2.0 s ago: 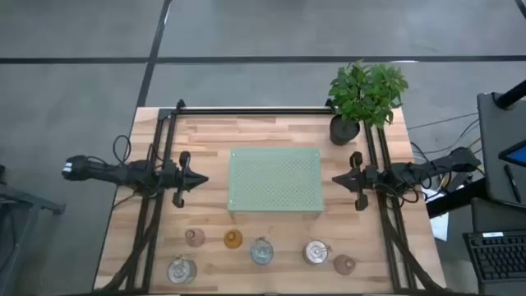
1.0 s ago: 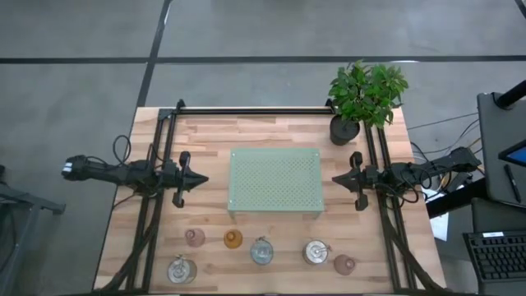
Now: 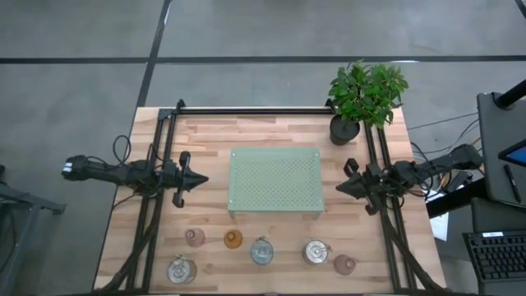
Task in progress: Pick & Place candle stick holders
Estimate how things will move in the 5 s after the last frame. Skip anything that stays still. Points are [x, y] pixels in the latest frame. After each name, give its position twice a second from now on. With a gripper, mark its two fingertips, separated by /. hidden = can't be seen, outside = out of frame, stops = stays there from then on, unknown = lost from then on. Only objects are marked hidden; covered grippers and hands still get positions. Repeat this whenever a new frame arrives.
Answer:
robot's right gripper: [336, 188]/[336, 188] [321, 215]/[321, 215] [310, 241]/[310, 241] [311, 256]/[311, 252] [315, 257]/[315, 247] [314, 256]/[314, 249] [315, 257]/[315, 250] [318, 257]/[317, 251] stops

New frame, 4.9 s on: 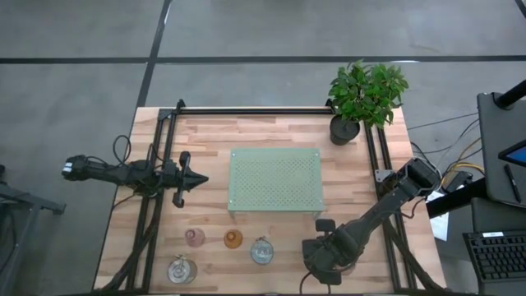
robot's right gripper: [320, 257]/[320, 253] [320, 256]/[319, 254] [316, 251]/[316, 250] [314, 253]/[314, 251] [315, 256]/[315, 255] [314, 253]/[314, 251] [315, 256]/[314, 254] [312, 259]/[312, 254] [309, 258]/[308, 246] [309, 256]/[308, 244] [309, 253]/[309, 245]

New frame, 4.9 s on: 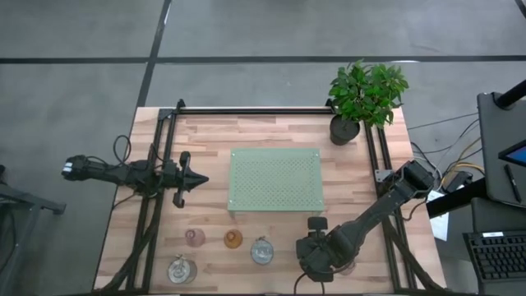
robot's right gripper: [309, 253]/[309, 245] [309, 251]/[309, 247] [309, 249]/[309, 248] [310, 249]/[310, 248] [309, 249]/[309, 247] [309, 251]/[309, 249] [304, 254]/[303, 244] [307, 268]/[308, 250] [311, 271]/[318, 251] [311, 274]/[319, 251] [304, 270]/[313, 249]

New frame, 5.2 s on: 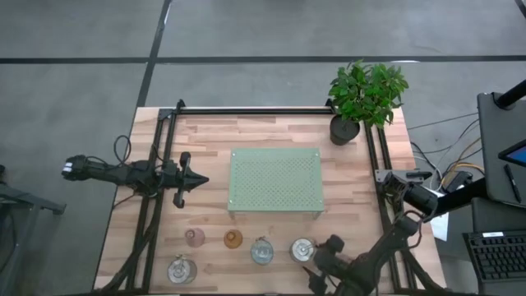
glass candle holder with silver top and orange tag: [302, 250] [299, 251] [297, 250] [296, 250] [295, 250] [295, 250] [298, 242] [304, 213] [308, 176] [309, 158] [308, 150]
robot's right gripper: [302, 265]/[312, 246] [296, 262]/[304, 242] [288, 258]/[298, 238] [286, 255]/[296, 235] [284, 256]/[293, 237] [284, 256]/[293, 237] [284, 252]/[293, 232] [293, 213]/[305, 193] [296, 172]/[311, 156] [298, 153]/[313, 142] [296, 148]/[311, 138]

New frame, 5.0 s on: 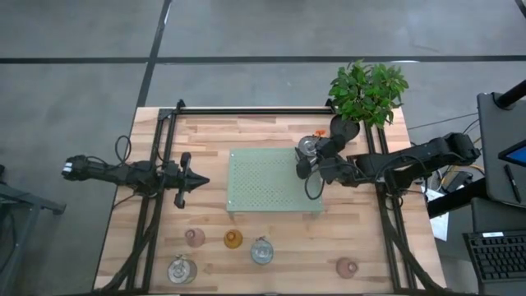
robot's right gripper: [296, 148]/[311, 138] [294, 148]/[310, 137] [293, 148]/[309, 136] [291, 143]/[307, 130] [280, 169]/[289, 148] [267, 237]/[264, 212] [256, 266]/[253, 242] [259, 265]/[257, 244] [261, 260]/[259, 246] stops

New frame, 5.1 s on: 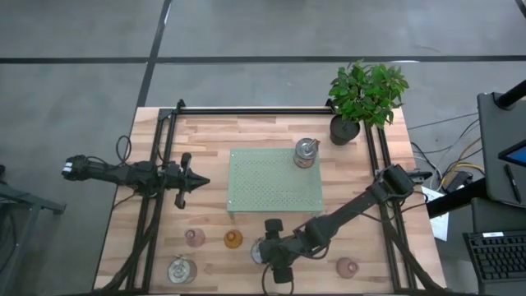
bluish glass candle holder with silver top: [261, 252] [261, 252] [261, 252] [261, 252] [263, 251] [265, 250] [268, 246] [275, 234] [284, 218] [294, 197] [299, 188]
robot's right gripper: [262, 261]/[260, 248] [262, 258]/[261, 249] [261, 255]/[260, 251] [261, 254]/[261, 253] [260, 254]/[260, 253] [260, 254]/[260, 252] [268, 246]/[268, 245] [277, 232]/[276, 230] [283, 218]/[283, 217] [294, 194]/[294, 192] [301, 186]/[301, 185]

